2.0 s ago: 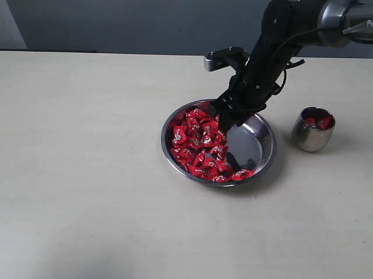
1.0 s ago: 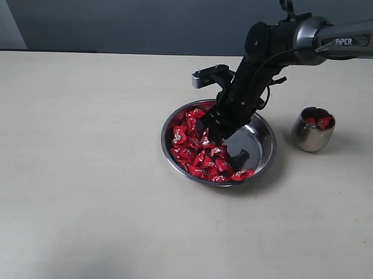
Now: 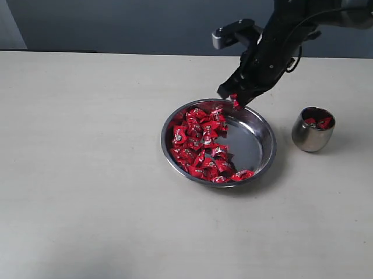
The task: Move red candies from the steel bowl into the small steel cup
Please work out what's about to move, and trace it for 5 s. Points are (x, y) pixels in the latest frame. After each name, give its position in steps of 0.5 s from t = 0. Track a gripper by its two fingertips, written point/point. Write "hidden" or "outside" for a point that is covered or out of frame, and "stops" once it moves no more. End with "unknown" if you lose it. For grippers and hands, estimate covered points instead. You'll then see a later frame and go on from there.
red wrapped candy: (234, 101) (241, 160) (242, 160) (242, 160) (241, 162) (240, 163) (239, 159) (256, 137) (292, 97) (312, 102) (317, 109)
robot's right gripper: (237, 103)/(237, 103) (263, 89)/(263, 89) (235, 136)/(248, 131) (238, 158)/(250, 154) (237, 163)/(249, 159) (231, 165)/(242, 160) (237, 160)/(237, 160) (243, 131)/(243, 131) (293, 94)/(293, 94) (315, 96)/(316, 96) (317, 106)/(317, 106)

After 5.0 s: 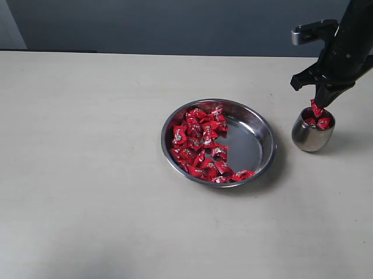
red wrapped candy: (317, 108) (318, 113) (316, 115) stops
red wrapped candy: (223, 167) (223, 167) (223, 167) (223, 167) (224, 168) (226, 170) (227, 171) (227, 171) (227, 163) (227, 152) (265, 129)
robot's right gripper: (317, 105)/(317, 105) (315, 111)/(325, 108) (273, 97)/(285, 95) (212, 146)/(226, 140) (211, 162)/(225, 157) (209, 173)/(223, 166) (213, 172)/(224, 167) (213, 173)/(223, 168) (214, 179)/(224, 174) (216, 165)/(222, 162) (249, 111)/(257, 109)

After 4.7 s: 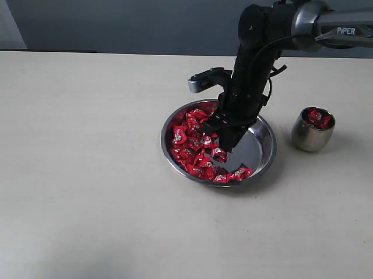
red wrapped candy: (227, 148) (290, 117) (318, 111) (319, 115) stops
red wrapped candy: (219, 154) (219, 153) (219, 153) (219, 153) (219, 153) (219, 153) (219, 153) (219, 153) (219, 154) (220, 153) (226, 152)
robot's right gripper: (219, 152)/(225, 148) (288, 99)/(296, 98) (311, 110)/(320, 109) (309, 107)/(321, 106) (293, 93)/(305, 93) (241, 92)/(251, 91) (204, 119)/(217, 114) (215, 153)/(228, 145) (213, 151)/(227, 144) (218, 151)/(221, 150) (220, 151)/(221, 151)

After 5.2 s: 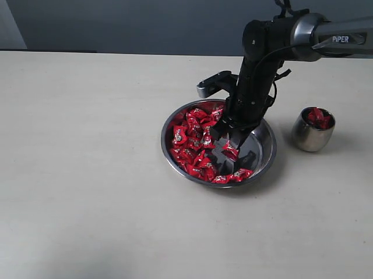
red wrapped candy: (209, 140) (209, 140) (209, 140) (209, 140) (208, 141) (208, 143) (207, 146) (206, 148) hidden hidden hidden
robot's right gripper: (230, 148)/(231, 148) (231, 155)/(245, 146) (221, 153)/(236, 145) (227, 145)/(229, 144) (201, 148)/(214, 140) (196, 143)/(210, 137) (198, 145)/(208, 141) (192, 153)/(208, 145) (196, 153)/(208, 147) (197, 156)/(202, 153) (202, 147)/(202, 146)

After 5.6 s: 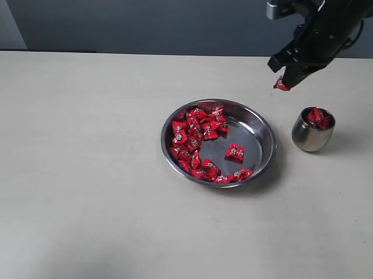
red wrapped candy: (318, 115) (319, 117) (319, 118) (318, 121) stops
red wrapped candy: (282, 84) (301, 100) (316, 113) (312, 114) stops
robot's right gripper: (280, 85)/(280, 85) (325, 95)/(325, 95) (318, 113)/(319, 113) (316, 116)/(317, 116) (309, 117)/(322, 114) (312, 103)/(325, 100) (307, 98)/(320, 95) (289, 80)/(289, 80) (311, 4)/(311, 4) outside outside

